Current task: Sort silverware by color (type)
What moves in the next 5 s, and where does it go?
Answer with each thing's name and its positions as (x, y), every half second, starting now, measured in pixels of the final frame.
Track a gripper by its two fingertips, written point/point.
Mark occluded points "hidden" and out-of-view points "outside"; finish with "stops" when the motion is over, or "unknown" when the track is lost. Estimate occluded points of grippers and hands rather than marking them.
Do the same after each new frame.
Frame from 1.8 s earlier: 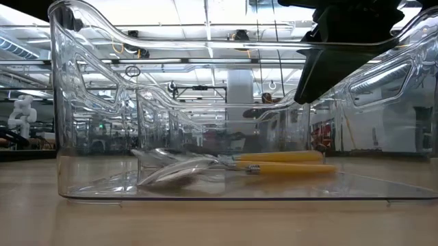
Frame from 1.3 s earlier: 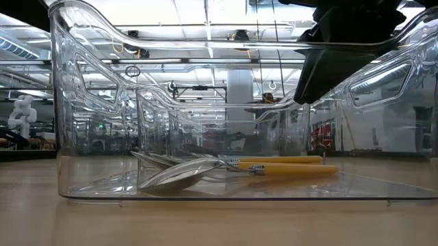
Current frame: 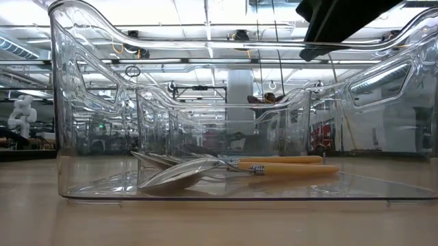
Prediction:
yellow-handled spoon: hidden hidden hidden hidden (21, 105) (12, 3) hidden hidden hidden hidden hidden
robot's right gripper: (308, 44)/(298, 52) (308, 44)/(298, 52) (308, 44)/(298, 52) (307, 44)/(297, 51) (306, 43)/(296, 50) (298, 34)/(288, 42) outside/(254, 2) outside outside outside outside

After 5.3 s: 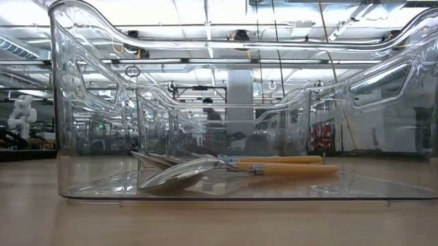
yellow-handled spoon: hidden hidden hidden hidden (142, 0) (142, 0) (141, 1) (184, 12) (210, 18) (229, 21) (249, 26)

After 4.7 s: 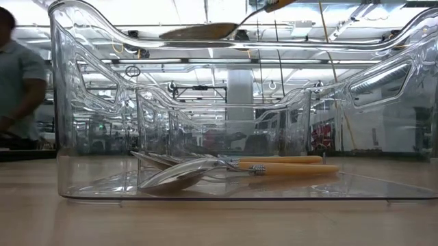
yellow-handled spoon: (236, 22) (257, 29) (245, 35) (239, 70) (233, 105) (244, 142) (250, 165) stops
robot's left gripper: outside outside outside outside outside outside outside outside (158, 5)/outside (138, 38)/(134, 35) (129, 55)/(125, 52)
robot's right gripper: outside outside outside (297, 46)/(292, 49) (297, 71)/(291, 73) (297, 66)/(285, 71) outside outside outside (377, 39)/(377, 39) (365, 71)/(365, 71)

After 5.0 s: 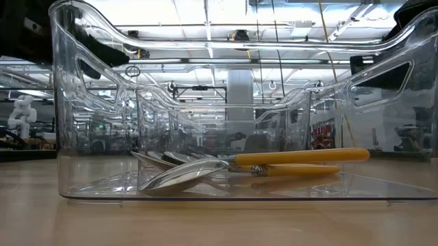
robot's left gripper: (129, 55)/(125, 52) (119, 68)/(115, 65) (116, 71)/(111, 68) (116, 73)/(111, 71) (116, 68)/(111, 66) (113, 60)/(109, 57) (106, 59)/(102, 56) (103, 57)/(99, 54) (103, 57)/(99, 55) (106, 64)/(102, 61) (106, 64)/(102, 61)
robot's right gripper: (365, 71)/(365, 71) (370, 87)/(370, 87) (364, 85)/(364, 85) (357, 69)/(357, 69) (359, 52)/(359, 52) (354, 55)/(354, 55) (354, 56)/(354, 56) (353, 59)/(353, 59) stops

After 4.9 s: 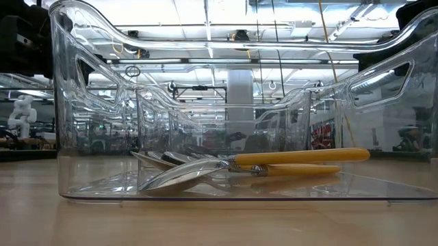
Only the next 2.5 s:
robot's right gripper: (352, 59)/(352, 59) (348, 46)/(348, 46) (347, 39)/(347, 39) stops

